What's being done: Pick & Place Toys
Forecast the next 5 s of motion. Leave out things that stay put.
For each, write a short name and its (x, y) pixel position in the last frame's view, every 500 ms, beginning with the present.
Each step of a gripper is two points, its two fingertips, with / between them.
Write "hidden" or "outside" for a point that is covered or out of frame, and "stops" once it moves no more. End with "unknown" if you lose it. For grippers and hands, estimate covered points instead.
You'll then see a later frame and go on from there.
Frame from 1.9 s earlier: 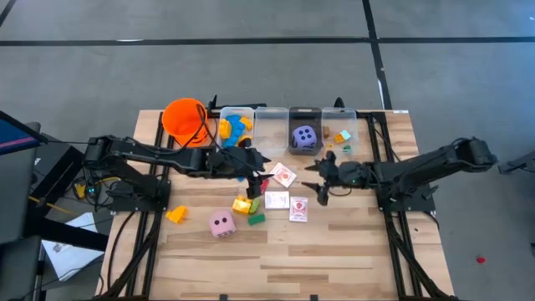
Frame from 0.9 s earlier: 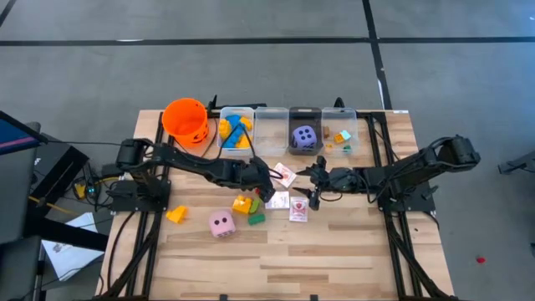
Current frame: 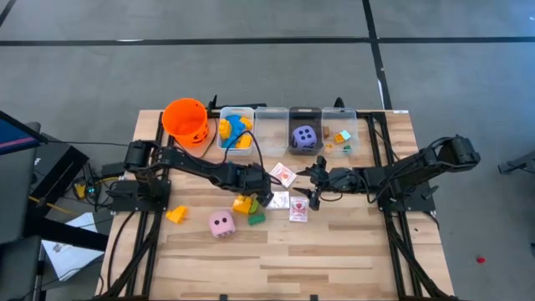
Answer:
red block: hidden hidden hidden hidden (274, 186) (280, 189) (281, 192) (283, 195) (290, 199) stops
robot's left gripper: (254, 184)/(265, 192) (253, 181)/(265, 190) (252, 184)/(264, 192) (255, 187)/(260, 192) (267, 185)/(270, 191) (275, 192)/(276, 198) (277, 194)/(278, 199) (279, 196)/(280, 201) (285, 202)/(286, 207) stops
robot's right gripper: (293, 188)/(296, 174) (293, 188)/(296, 174) (293, 188)/(296, 174) (293, 188)/(296, 174) (293, 199)/(292, 184) (291, 205)/(290, 189) (290, 197)/(291, 182) (291, 203)/(290, 187) (292, 207)/(290, 192) (292, 207)/(290, 193) (292, 204)/(291, 199)

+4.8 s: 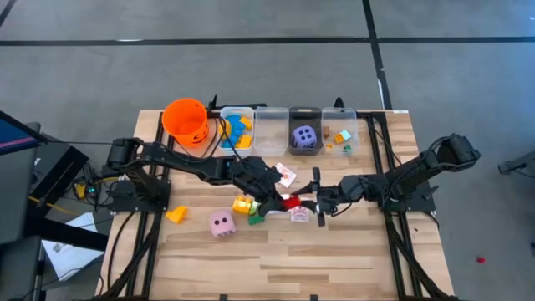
red block: (291, 202) (290, 201) (299, 168) (313, 135) (329, 127) (335, 125) hidden (334, 136) stops
robot's left gripper: (286, 202)/(287, 207) (286, 197)/(288, 206) (277, 175)/(278, 189) (264, 132)/(272, 148) (269, 145)/(278, 159) (271, 148)/(279, 162) (272, 147)/(280, 161) (274, 152)/(280, 167) (275, 170)/(281, 185) (246, 175)/(247, 187) (238, 159)/(235, 172)
robot's right gripper: (291, 204)/(291, 197) (291, 202)/(291, 197) (294, 171)/(295, 167) (316, 134)/(320, 132) (328, 133)/(331, 131) (332, 129)/(339, 127) (318, 141)/(330, 134) (302, 210)/(301, 195) (302, 203)/(303, 189) stops

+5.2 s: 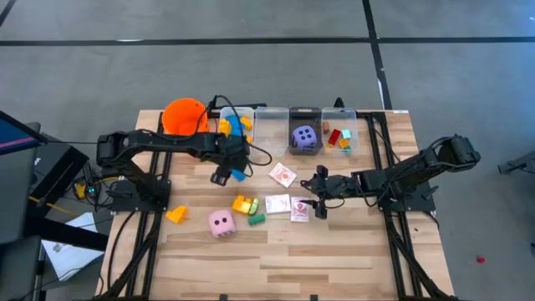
robot's left gripper: (237, 158)/(232, 170) (232, 165)/(226, 176) (236, 160)/(231, 172) (234, 161)/(230, 173) (234, 159)/(230, 171) (231, 162)/(228, 174) (230, 173)/(229, 176) (230, 173)/(229, 176) (230, 174)/(230, 174) (236, 162)/(235, 164) (237, 163)/(235, 176)

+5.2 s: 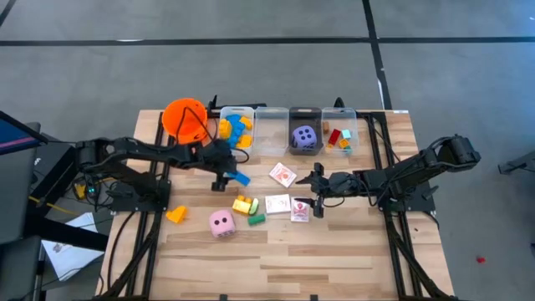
long blue block: (239, 176) (239, 176) (239, 176) (239, 176) (240, 177) (241, 180) (245, 180) (252, 178) (263, 186) (273, 192) (273, 192)
robot's left gripper: (236, 164)/(235, 178) (235, 168)/(235, 182) (233, 160)/(234, 173) (233, 166)/(233, 179) (234, 169)/(234, 182) (237, 177)/(237, 188) (240, 180)/(240, 185) (250, 175)/(251, 181) (259, 187)/(258, 191) (269, 194)/(267, 198) (269, 192)/(268, 197)
robot's right gripper: (294, 199)/(295, 184) (294, 199)/(295, 184) (292, 197)/(293, 183) (292, 197)/(293, 182) (292, 198)/(293, 183) (292, 198)/(293, 183) (292, 198)/(292, 183) (291, 198)/(290, 182) (288, 197)/(288, 181) (284, 197)/(283, 182) (285, 202)/(282, 187)

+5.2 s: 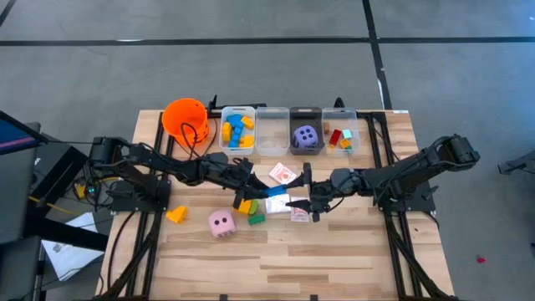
long blue block: (273, 191) (275, 189) (276, 187) (274, 197) (274, 197) (275, 188) (272, 183) (268, 186) (268, 182) (267, 172) (263, 171)
robot's left gripper: (269, 192)/(268, 196) (270, 189)/(269, 194) (271, 187)/(270, 193) (268, 195)/(267, 200) (269, 194)/(268, 200) (269, 175)/(269, 183) (261, 159)/(260, 170) (260, 175)/(258, 188) (260, 181)/(258, 194) (259, 171)/(260, 184) (259, 177)/(259, 178)
robot's right gripper: (285, 204)/(282, 188) (283, 196)/(281, 180) (277, 196)/(274, 180) (262, 203)/(259, 193) (264, 203)/(262, 196) (267, 191)/(266, 185) (272, 190)/(272, 188) (275, 190)/(276, 182) (274, 189)/(277, 175) stops

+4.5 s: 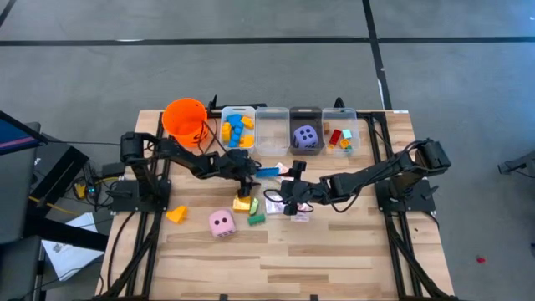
long blue block: (267, 172) (263, 171) (256, 166) stops
robot's left gripper: (259, 171)/(260, 184) (259, 177)/(259, 178) (263, 179)/(263, 179) (263, 174)/(266, 182) (261, 168)/(267, 174) (255, 172)/(262, 176) (251, 173)/(259, 177) (246, 175)/(260, 179) (249, 173)/(265, 176) (243, 175)/(260, 179) (242, 174)/(258, 181)
robot's right gripper: (274, 189)/(277, 175) (274, 189)/(277, 175) (274, 189)/(277, 175) (275, 189)/(278, 176) (283, 191)/(285, 177) stops

